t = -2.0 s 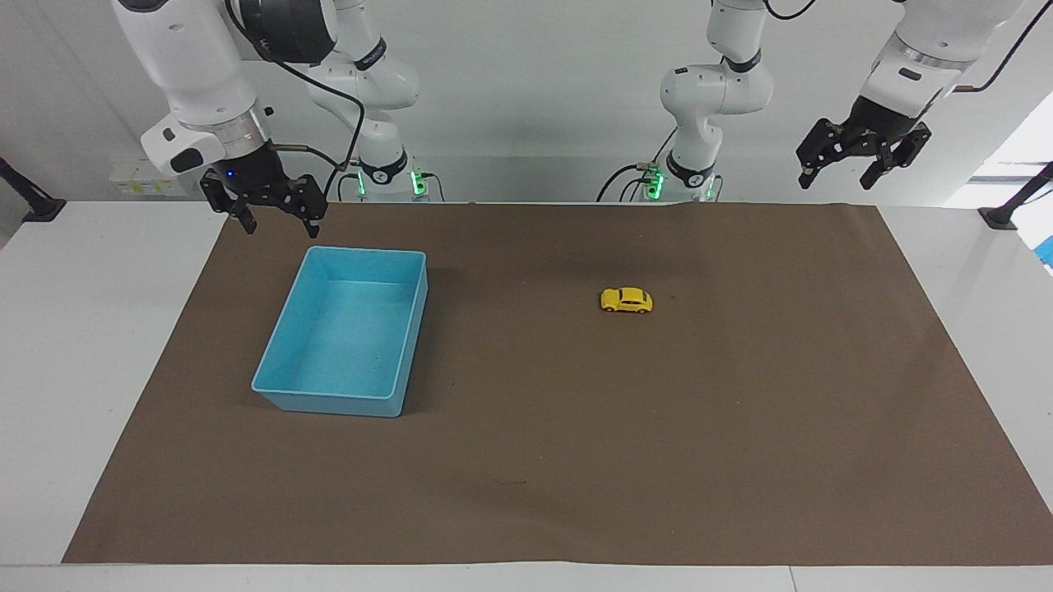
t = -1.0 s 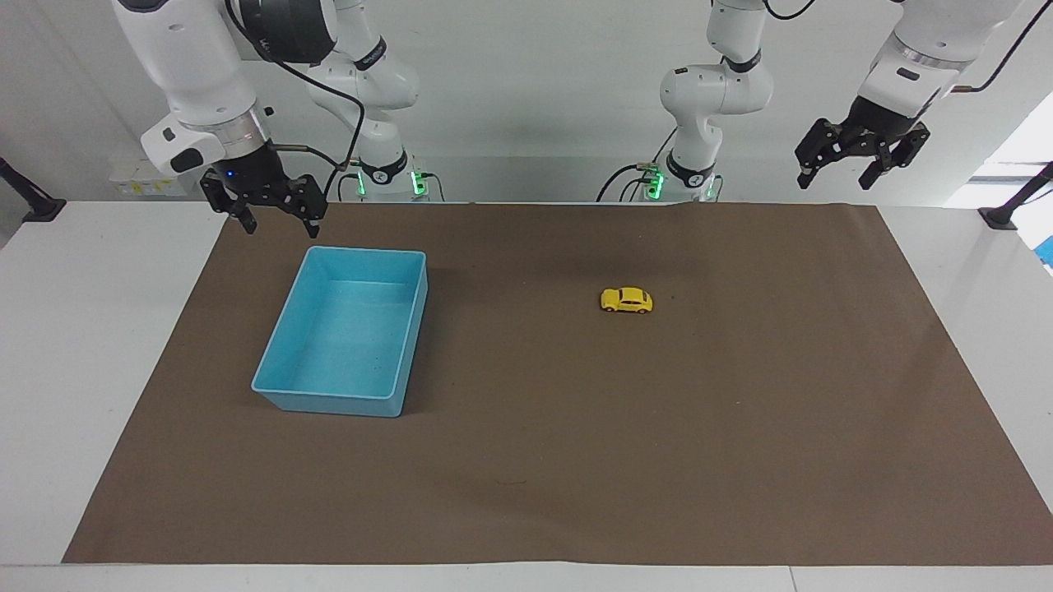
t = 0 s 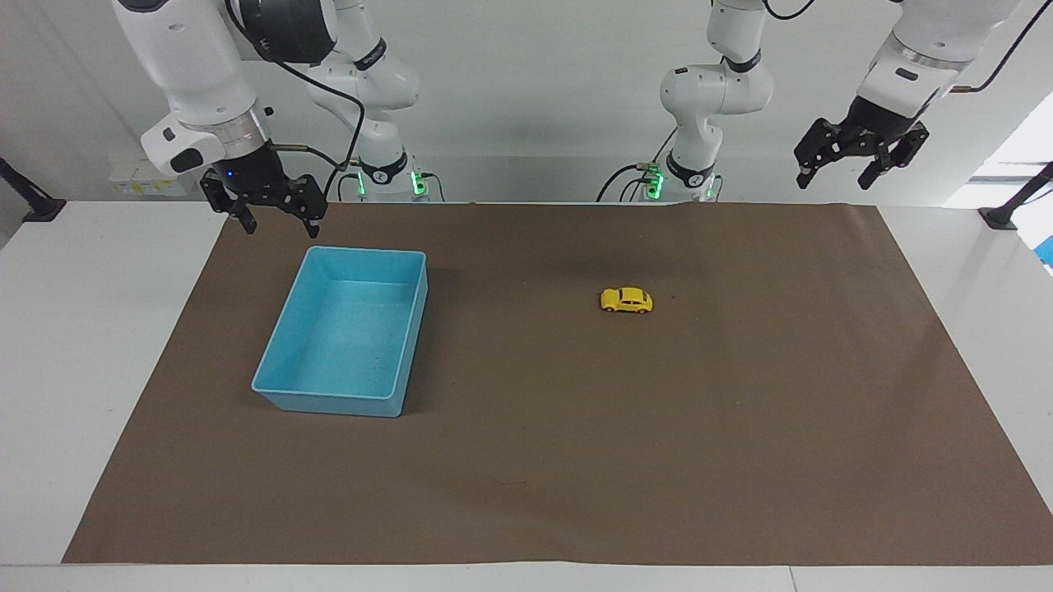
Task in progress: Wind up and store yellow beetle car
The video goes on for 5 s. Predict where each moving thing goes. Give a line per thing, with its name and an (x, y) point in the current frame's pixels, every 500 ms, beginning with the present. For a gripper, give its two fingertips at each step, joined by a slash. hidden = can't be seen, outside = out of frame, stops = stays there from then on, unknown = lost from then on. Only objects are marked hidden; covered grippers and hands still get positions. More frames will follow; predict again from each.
robot's left gripper: (806, 183)/(863, 183) (805, 183)/(862, 183) (804, 183)/(861, 183) (803, 183)/(859, 182) (785, 198)/(820, 174) (732, 232)/(740, 194) (684, 272)/(678, 236) (641, 292)/(639, 258) (633, 310)/(630, 276) (632, 314)/(629, 283) (631, 308)/(629, 294)

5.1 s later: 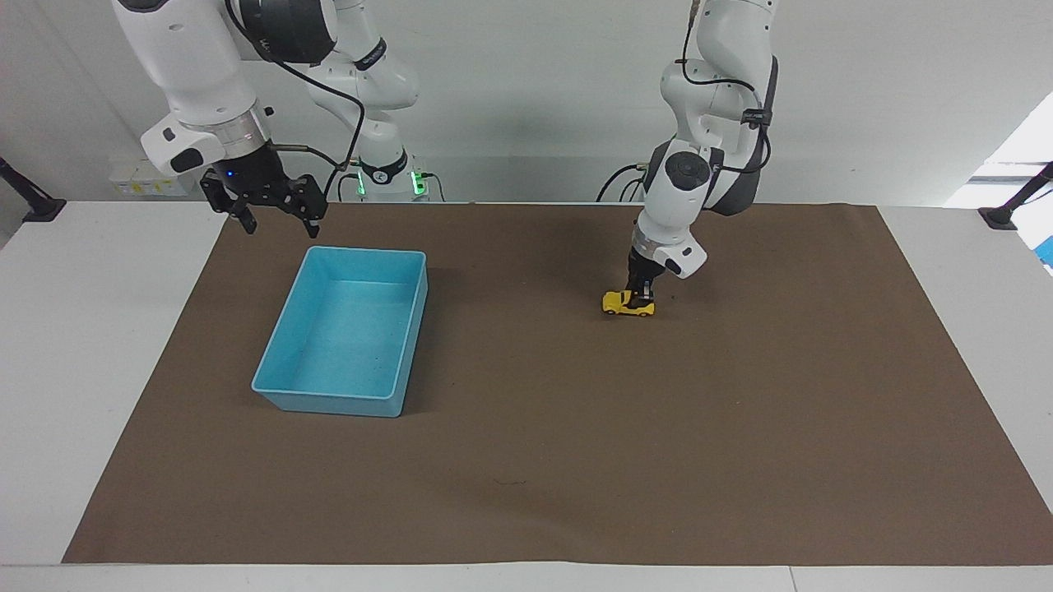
yellow toy beetle car: (629, 303) (655, 309) (681, 312) (666, 313) (569, 318) (449, 328) stops
robot's left gripper: (632, 308)/(631, 294) (663, 314)/(659, 300) (689, 318)/(683, 303) (697, 324)/(686, 298) (708, 325)/(693, 288) (722, 335)/(706, 298) (731, 351)/(717, 313) (729, 366)/(733, 329) (730, 350)/(751, 319) (737, 320)/(780, 304) (758, 290)/(809, 285)

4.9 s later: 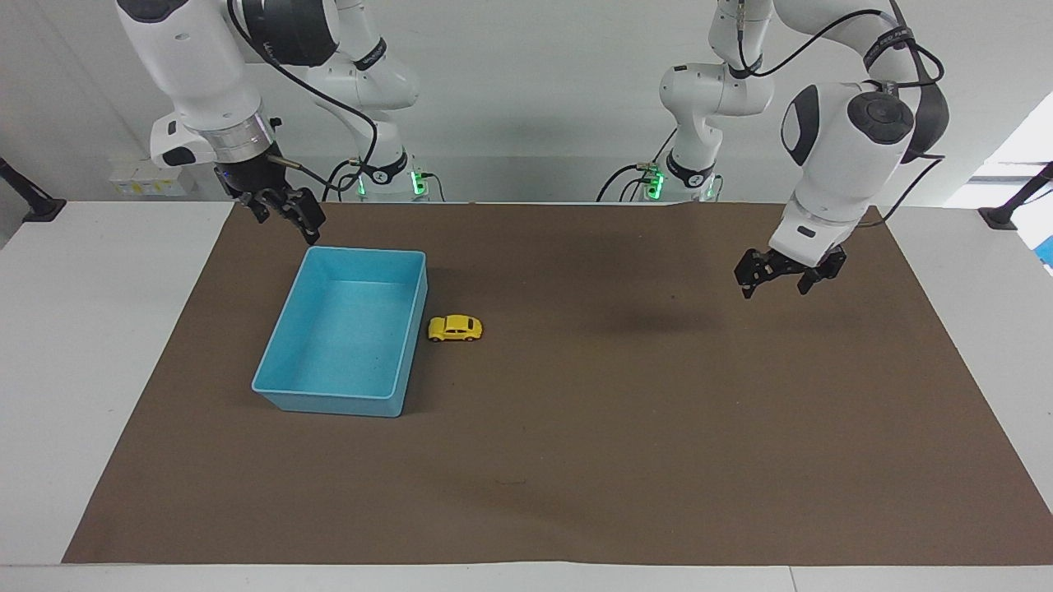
yellow toy beetle car: (454, 329) (454, 329) (454, 329) (454, 329) (454, 329) (454, 329) (454, 326) (454, 318) (416, 310) (370, 318) (362, 311)
robot's left gripper: (749, 295)/(800, 290) (783, 267)/(837, 263) (795, 222)/(852, 220) (801, 195)/(859, 196) (798, 177)/(856, 180) stops
robot's right gripper: (265, 219)/(312, 239) (311, 231)/(341, 263) (377, 258)/(392, 296) (420, 283)/(426, 322) (459, 290)/(459, 328) (454, 303)/(457, 338) (453, 317)/(454, 334) (456, 311)/(457, 329) (422, 298)/(424, 317) (367, 308)/(374, 327) (359, 300)/(374, 315)

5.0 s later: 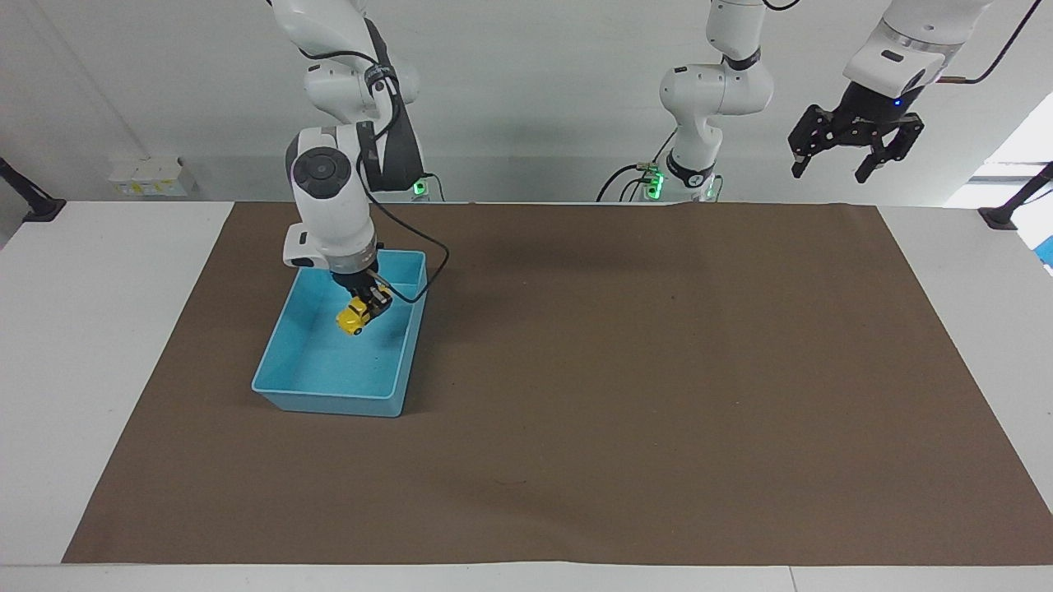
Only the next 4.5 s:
robot's right gripper: (359, 299)/(374, 313) (354, 293)/(375, 299) (347, 301)/(367, 304) (348, 308)/(368, 310) (343, 308)/(378, 312) (304, 296)/(352, 300) (261, 262)/(314, 269) (235, 215)/(289, 224) (238, 217)/(292, 227) unknown

